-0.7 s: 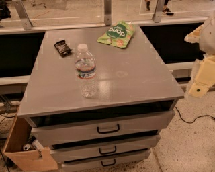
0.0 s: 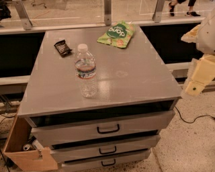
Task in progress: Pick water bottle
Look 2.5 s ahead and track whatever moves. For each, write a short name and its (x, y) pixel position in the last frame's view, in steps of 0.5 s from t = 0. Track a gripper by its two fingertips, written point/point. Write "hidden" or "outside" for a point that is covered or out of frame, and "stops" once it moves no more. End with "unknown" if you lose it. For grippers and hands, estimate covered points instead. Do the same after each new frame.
clear plastic water bottle: (86, 72) (86, 72) (86, 72) (86, 72) (83, 73) (81, 75)
robot gripper: (182, 39)/(183, 96) (151, 46)/(153, 95) (121, 53)/(123, 93) (103, 58)/(104, 98) (86, 65)/(86, 95) (76, 70)/(73, 90)

